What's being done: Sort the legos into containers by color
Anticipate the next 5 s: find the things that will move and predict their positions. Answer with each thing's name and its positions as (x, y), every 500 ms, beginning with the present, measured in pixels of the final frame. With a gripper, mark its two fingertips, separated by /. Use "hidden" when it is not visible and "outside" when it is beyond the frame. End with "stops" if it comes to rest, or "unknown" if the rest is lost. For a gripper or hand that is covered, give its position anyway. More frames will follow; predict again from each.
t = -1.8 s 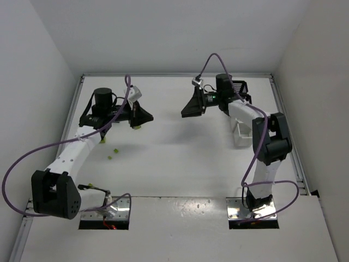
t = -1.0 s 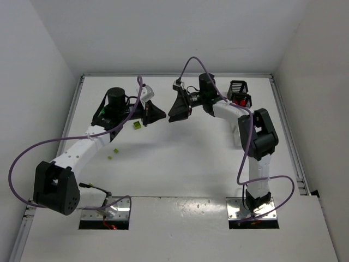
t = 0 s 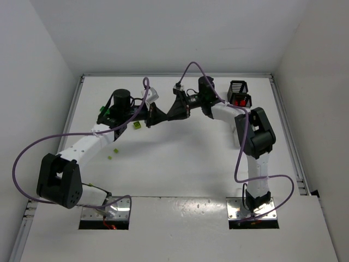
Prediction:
robot's left gripper: (168, 117)/(169, 118) (169, 118)/(169, 119) (169, 117)/(170, 117) (170, 114)/(170, 115) (171, 114)/(171, 114) (171, 113)/(172, 114) (170, 112)/(173, 115) (170, 112)/(174, 116) (166, 110)/(172, 115) (158, 107)/(164, 111) (141, 106)/(149, 108)
robot's right gripper: (166, 116)/(167, 119) (167, 117)/(167, 121) (166, 115)/(167, 119) (166, 112)/(166, 117) (166, 111)/(166, 116) (166, 111)/(166, 116) (165, 110)/(166, 115) (165, 110)/(165, 114) (163, 110)/(164, 113) (161, 111)/(161, 113) (164, 113)/(165, 115)

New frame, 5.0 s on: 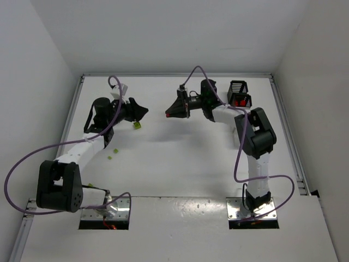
small red lego: (167, 115) (205, 99) (242, 101) (244, 100) (246, 99) (243, 103) (243, 103) (243, 103) hidden hidden hidden
long lime lego brick: hidden hidden (91, 140) (91, 140) (91, 140) (91, 140) (91, 140) (91, 140) hidden hidden (110, 125)
robot's left gripper: (140, 107)/(148, 109) (134, 110)/(145, 113) (122, 104)/(139, 106) (115, 108)/(133, 110) (105, 113)/(123, 115) (96, 118)/(114, 120) (86, 130)/(101, 133) (79, 146)/(93, 149) (85, 145)/(97, 147) (89, 142)/(97, 143) (99, 133)/(106, 135)
robot's right gripper: (166, 113)/(166, 115) (203, 97)/(204, 98) (242, 97)/(244, 98) (246, 101)/(248, 101) (244, 97)/(250, 97) (240, 97)/(247, 97) (213, 103)/(221, 99) (202, 110)/(210, 104) (200, 110)/(208, 104) (197, 112)/(205, 105) (188, 115)/(196, 110)

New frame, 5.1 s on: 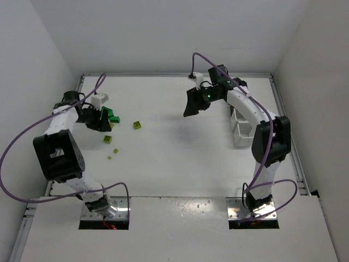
long lime lego brick: (110, 125) (144, 124) (155, 122) (175, 114) (209, 102) hidden hidden hidden hidden (242, 118) (242, 118)
square lime lego brick: (137, 125) hidden hidden (137, 125) (137, 125) (137, 125) (137, 125) hidden hidden (137, 125) (144, 118)
robot's left gripper: (105, 127)/(112, 130) (143, 124)/(148, 129) (153, 121)/(157, 126) (154, 120)/(160, 126) (139, 114)/(153, 121) (136, 109)/(152, 115) (134, 109)/(150, 116) (133, 121)/(146, 128) (132, 126)/(141, 132) (135, 121)/(141, 127) (137, 129)/(141, 132)
robot's right gripper: (184, 115)/(191, 111) (167, 113)/(170, 118) (156, 120)/(159, 125) (158, 121)/(159, 123) (218, 107)/(221, 106) (244, 120)/(247, 118) (244, 116)/(251, 112) (236, 114)/(248, 107) (229, 114)/(240, 109) (223, 115)/(233, 110) (212, 119)/(219, 118)

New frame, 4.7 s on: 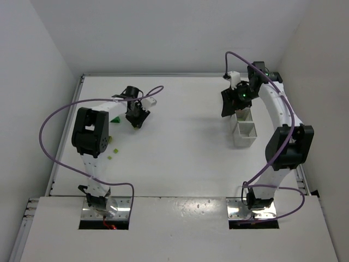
square lime lego brick: (137, 125) (148, 114) (158, 102) (159, 99) (159, 102) (160, 105) hidden hidden (244, 115) stops
robot's left gripper: (136, 123)/(140, 127) (146, 124)/(150, 126) (159, 99)/(160, 97) (159, 98)/(159, 94) (160, 99)/(160, 95) (160, 101)/(160, 91) (124, 91)/(136, 84) (101, 110)/(119, 110) (98, 122)/(116, 123) (97, 128)/(115, 130) (99, 144)/(114, 146)
robot's right gripper: (222, 115)/(232, 110) (205, 119)/(211, 120) (185, 110)/(189, 114) (162, 99)/(166, 104) (157, 100)/(160, 104) (156, 102)/(158, 105) (209, 103)/(214, 102) (243, 117)/(249, 116) (244, 112)/(250, 112) (240, 113)/(253, 112) (236, 109)/(249, 108)

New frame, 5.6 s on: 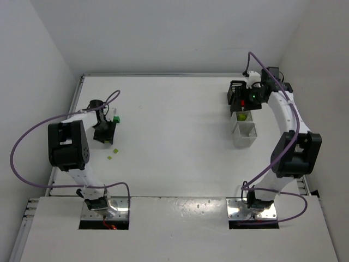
square lime lego brick: (107, 140) (126, 122) (152, 130) (153, 130) (153, 130) (153, 130) (172, 125) (224, 119) (246, 117) (243, 118) (242, 118)
robot's left gripper: (104, 142)/(112, 143) (125, 125)/(129, 126) (153, 133)/(153, 136) (155, 133)/(154, 136) (155, 132)/(154, 135) (155, 131)/(155, 135) (146, 129)/(148, 135) (115, 115)/(132, 120) (110, 117)/(127, 119) (108, 135)/(121, 140) (110, 149)/(117, 152)
robot's right gripper: (231, 110)/(243, 109) (210, 116)/(216, 114) (178, 113)/(180, 110) (159, 122)/(159, 122) (153, 129)/(154, 129) (153, 129)/(153, 128) (165, 130)/(167, 129) (229, 115)/(234, 114) (246, 114)/(252, 113) (245, 111)/(253, 110) (242, 110)/(250, 109)

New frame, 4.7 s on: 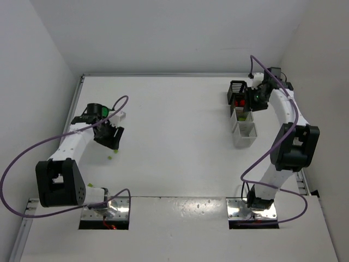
tiny lime lego: (116, 151) (116, 151) hidden hidden (151, 118) (157, 117) (159, 116) (159, 116) (173, 114) (228, 103) (252, 112)
robot's left gripper: (108, 143)/(118, 148) (111, 149)/(117, 152) (113, 149)/(118, 151) (124, 147)/(127, 148) (150, 118)/(152, 120) (158, 117)/(159, 119) (158, 115)/(160, 118) (158, 114)/(160, 117) (148, 113)/(159, 124) (130, 113)/(146, 122) (109, 127)/(127, 134)
robot's right gripper: (244, 111)/(252, 110) (241, 108)/(248, 107) (238, 107)/(246, 107) (217, 112)/(223, 111) (179, 114)/(180, 119) (161, 111)/(161, 116) (157, 114)/(158, 119) (156, 115)/(157, 117) (166, 115)/(166, 117) (229, 100)/(230, 102) (255, 112)/(257, 112)

